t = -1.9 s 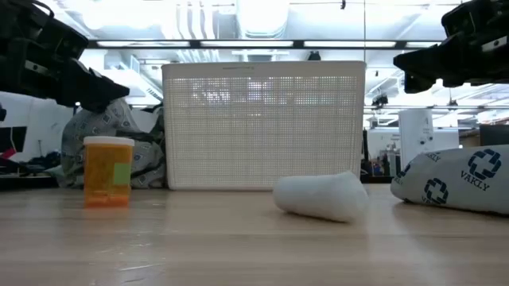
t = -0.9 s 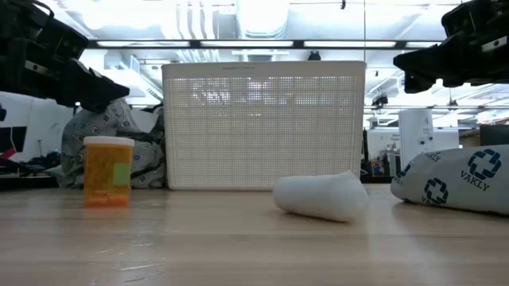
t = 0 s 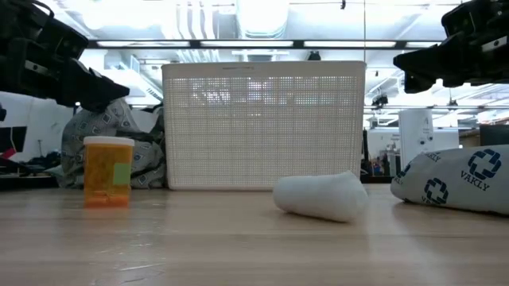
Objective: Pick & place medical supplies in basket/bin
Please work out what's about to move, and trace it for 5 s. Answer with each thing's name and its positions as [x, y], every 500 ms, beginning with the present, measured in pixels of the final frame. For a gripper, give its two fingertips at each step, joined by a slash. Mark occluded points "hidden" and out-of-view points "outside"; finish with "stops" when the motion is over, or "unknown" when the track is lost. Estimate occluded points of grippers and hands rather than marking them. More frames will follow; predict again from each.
robot's left gripper: [123, 96]/[123, 96] [123, 96]/[123, 96] [123, 96]/[123, 96] [123, 96]/[123, 96] [123, 96]/[123, 96] [124, 94]/[124, 94] [124, 92]/[124, 92] [128, 91]/[128, 91] [136, 84]/[136, 80] stops
robot's right gripper: [395, 60]/[394, 60] [395, 60]/[394, 60] [395, 60]/[394, 60] [395, 59]/[394, 60] [394, 58]/[393, 59] [387, 65]/[387, 66] [380, 72]/[380, 73] [377, 78]/[377, 79] [384, 10]/[382, 19] outside/[366, 4] outside

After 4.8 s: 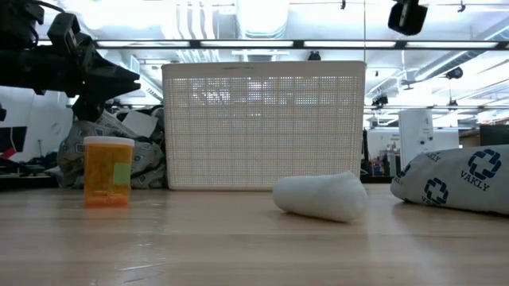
white VAKLY bandage packet: [465, 180] [465, 180] [465, 180] [465, 180] [466, 180] [474, 181] [489, 179] [491, 170] [480, 170] [465, 179] [465, 179]
robot's right gripper: outside outside [399, 22]/[408, 33] [398, 84]/[430, 101] [426, 133]/[463, 130] [488, 204]/outside outside outside [498, 77]/[498, 77] [441, 2]/[441, 3] outside/[500, 16]

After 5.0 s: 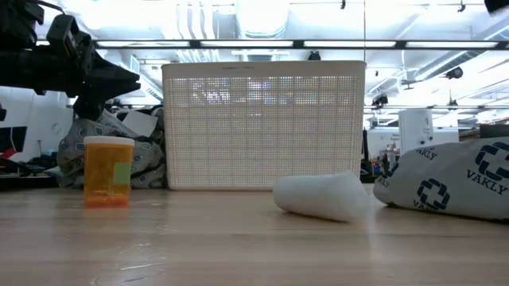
white VAKLY bandage packet: [465, 179] [467, 180] [477, 179] [479, 180] [467, 138] [423, 46] [312, 2] [286, 9] [291, 51] [296, 111] hidden
robot's right gripper: outside/[500, 16] outside outside outside outside [398, 22]/[399, 23] outside outside [286, 37]/[286, 37] [283, 101]/[283, 102] [290, 126]/[290, 126]

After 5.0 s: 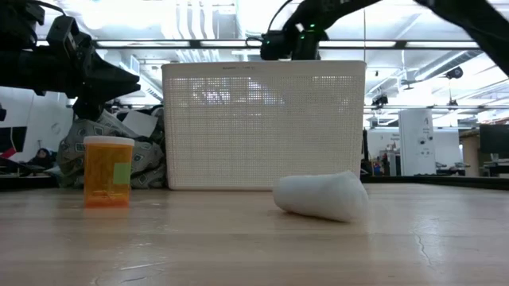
white gauze roll: [321, 196] [321, 196] [321, 196] [321, 196] [321, 196] [321, 196] [321, 196] [321, 196] [321, 196] [312, 199] [332, 187]
robot's right gripper: [290, 126]/[290, 126] [280, 133]/[285, 134] [275, 114]/[285, 117] [262, 14]/[269, 22] outside [285, 17]/[297, 40] [265, 47]/[282, 69] [257, 94]/[274, 109] [259, 137]/[291, 148] [263, 193]/[301, 201] [306, 223]/[326, 222]

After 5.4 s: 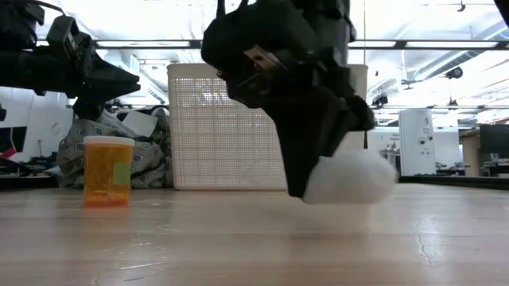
white gauze roll: [348, 178] [313, 122] [279, 66] hidden hidden hidden hidden hidden hidden hidden hidden
robot's left gripper: [137, 88]/[136, 83] [137, 88]/[136, 83] [137, 88]/[136, 83] [137, 88]/[136, 83] [137, 88]/[136, 83] [137, 88]/[136, 83] [137, 88]/[136, 83] [137, 88]/[136, 83] [137, 90]/[137, 85] [137, 90]/[137, 85] [140, 59]/[137, 44]
robot's right gripper: [296, 198]/[297, 198] [216, 86]/[218, 87] [230, 9]/[230, 10] [252, 40]/[259, 42] [252, 28]/[262, 33] [271, 9]/[275, 18] outside/[351, 0] [411, 10]/[408, 14] [399, 36]/[399, 36] [394, 46]/[393, 47] [385, 64]/[385, 64]

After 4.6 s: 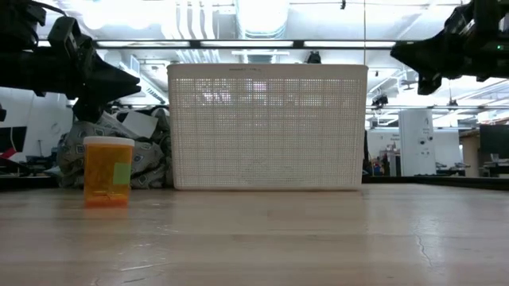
orange pill bottle with white cap: [108, 172] [108, 172] [108, 172] [108, 172] [108, 172] [108, 172] [108, 172] [108, 172] [108, 172] [112, 172] [138, 142]
robot's left gripper: [137, 90]/[137, 85] [141, 41]/[137, 24] [167, 4]/outside [188, 34]/[174, 18] [190, 55]/[166, 33] [145, 105]/[97, 79] [142, 134]/[91, 120] [147, 148]/[93, 143] [144, 170]/[90, 167] [143, 169]/[96, 166] [152, 148]/[123, 143]
robot's right gripper: [391, 51]/[391, 51] [384, 66]/[384, 66] [381, 76]/[381, 76] [380, 80]/[380, 80] [380, 85]/[380, 85] [380, 85]/[380, 85] [381, 91]/[381, 91] [381, 93]/[381, 93] [380, 93]/[380, 93] [381, 96]/[381, 96] [381, 98]/[381, 98]

